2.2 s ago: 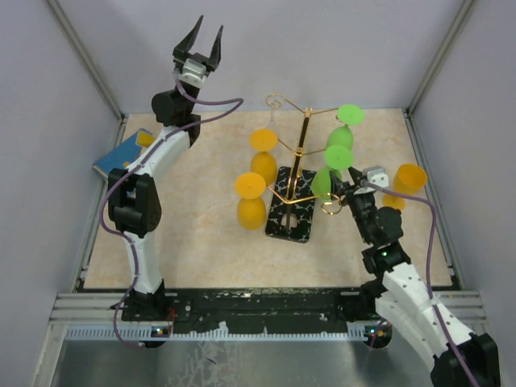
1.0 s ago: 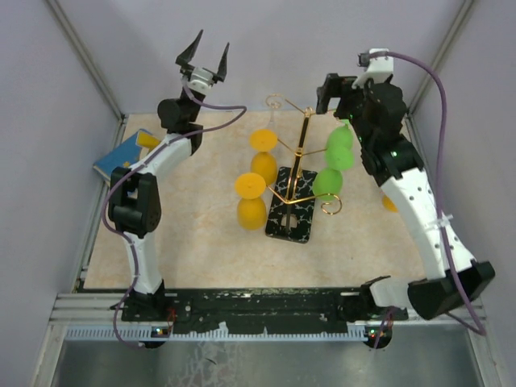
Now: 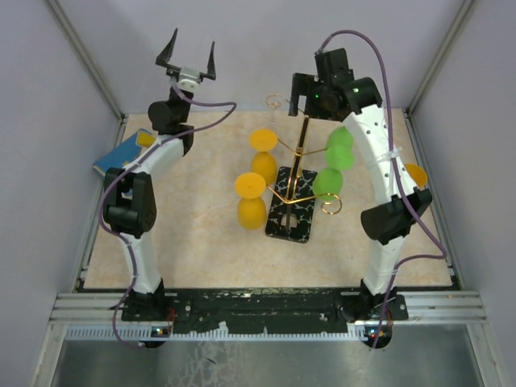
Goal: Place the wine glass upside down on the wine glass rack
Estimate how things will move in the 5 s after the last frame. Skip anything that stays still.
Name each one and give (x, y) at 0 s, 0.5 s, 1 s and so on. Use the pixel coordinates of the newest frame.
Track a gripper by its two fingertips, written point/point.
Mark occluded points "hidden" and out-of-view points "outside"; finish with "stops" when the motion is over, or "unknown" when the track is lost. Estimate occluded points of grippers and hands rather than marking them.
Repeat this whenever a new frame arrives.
gold wine glass rack with black base: (298, 171) (298, 171) (299, 170) (303, 167) (307, 162) (306, 156) (306, 151) stops
orange wine glass: (251, 202) (251, 202) (252, 201) (262, 199) (274, 196) (272, 190) (272, 184) stops
orange wine glass: (264, 156) (264, 156) (264, 156) (267, 155) (272, 149) (271, 145) (270, 140) stops
green wine glass: (331, 173) (331, 173) (332, 172) (337, 164) (343, 155) (341, 149) (339, 143) stops
green wine glass: (344, 131) (344, 131) (344, 130) (342, 125) (339, 117) (339, 111) (336, 105) stops
robot's left gripper: (177, 29)/(211, 41) (170, 29)/(204, 40) (166, 25)/(200, 36) (162, 23)/(197, 33) (161, 22)/(196, 33) (161, 22)/(196, 32) (161, 22)/(196, 32) (161, 22)/(196, 32) (161, 22)/(196, 32) (164, 22)/(198, 33) (175, 23)/(208, 38)
robot's right gripper: (291, 113)/(322, 116) (289, 124)/(319, 127) (288, 125)/(317, 128) (289, 117)/(317, 121) (286, 109)/(313, 114) (286, 102)/(313, 107) (283, 94)/(309, 100) (283, 95)/(309, 99) (284, 103)/(311, 105) (286, 93)/(314, 95) (331, 81)/(362, 87)

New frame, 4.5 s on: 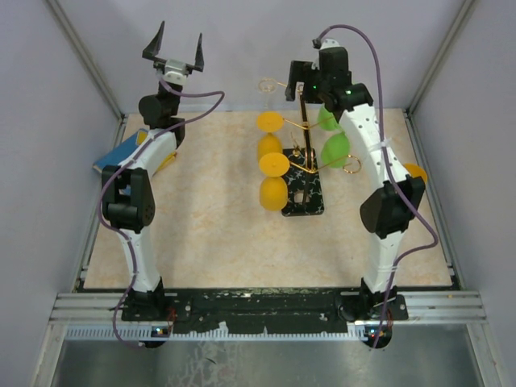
orange wine glass: (405, 186) (405, 186) (405, 186) (405, 186) (410, 179) hidden hidden (277, 34) (248, 43) (242, 44) (240, 45)
robot's left gripper: (164, 22)/(198, 33) (175, 22)/(209, 37) (202, 25)/(234, 45) (212, 36)/(242, 57) (211, 30)/(242, 52) (215, 13)/(243, 22) (206, 38)/(222, 26) (196, 29)/(197, 13) (217, 38)/(214, 24) (223, 40)/(220, 27) (227, 37)/(224, 27)
robot's right gripper: (286, 92)/(314, 93) (341, 82)/(372, 89) (398, 140)/(426, 153) (398, 172)/(410, 176) (400, 176)/(401, 176) (434, 91)/(435, 91) (355, 45)/(356, 45) (283, 51)/(283, 50) (249, 64)/(249, 64) (244, 63)/(244, 63) (240, 68)/(241, 68)

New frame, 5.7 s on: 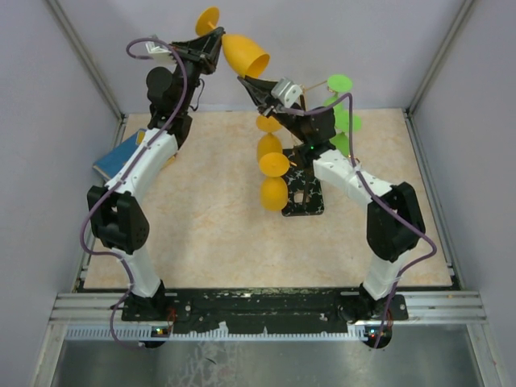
orange wine glass: (236, 47) (227, 44) (192, 39) (226, 88) (259, 128) (303, 159) (330, 174) (330, 185) (323, 189) (329, 188) (337, 185)
robot's left gripper: (223, 29)/(223, 29) (209, 23)/(209, 23) (179, 16)/(179, 16) (243, 79)/(243, 79) (268, 133)/(268, 133) (319, 169)/(319, 169) (351, 167)/(351, 167) (342, 164)/(342, 164) (331, 173)/(331, 173) (336, 173)/(336, 173) (346, 174)/(346, 174)
robot's right gripper: (237, 76)/(238, 75) (237, 82)/(249, 68) (258, 54)/(285, 38) (328, 44)/(363, 42) (355, 65)/(388, 67) (388, 77)/(421, 83) (392, 81)/(425, 88) (394, 88)/(427, 93) (392, 91)/(425, 95) (396, 86)/(430, 90) (399, 88)/(433, 92)

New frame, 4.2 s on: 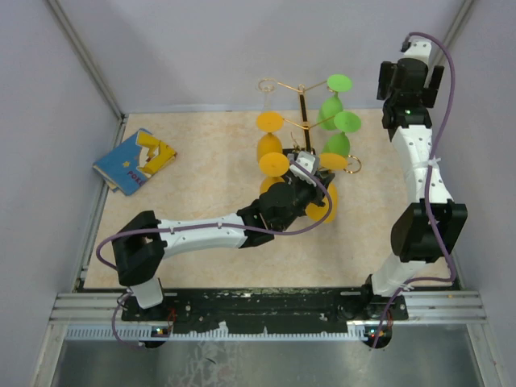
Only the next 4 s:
orange wine glass: (324, 189) (333, 187) (340, 185) (346, 186) (345, 188) (350, 184) stops
robot's left gripper: (333, 173)/(333, 173) (340, 173)/(340, 173) (348, 172)/(348, 172) (357, 176)/(357, 176) (352, 181)/(352, 181) (338, 181)/(356, 204) (328, 184)/(345, 214) (279, 107)/(306, 130) (215, 57)/(248, 60)
robot's right gripper: (394, 86)/(429, 90) (397, 88)/(431, 91) (400, 87)/(434, 92) (400, 87)/(435, 92) (405, 85)/(440, 90) (404, 85)/(439, 90) (403, 82)/(439, 87) (404, 80)/(440, 85) (412, 82)/(448, 89)

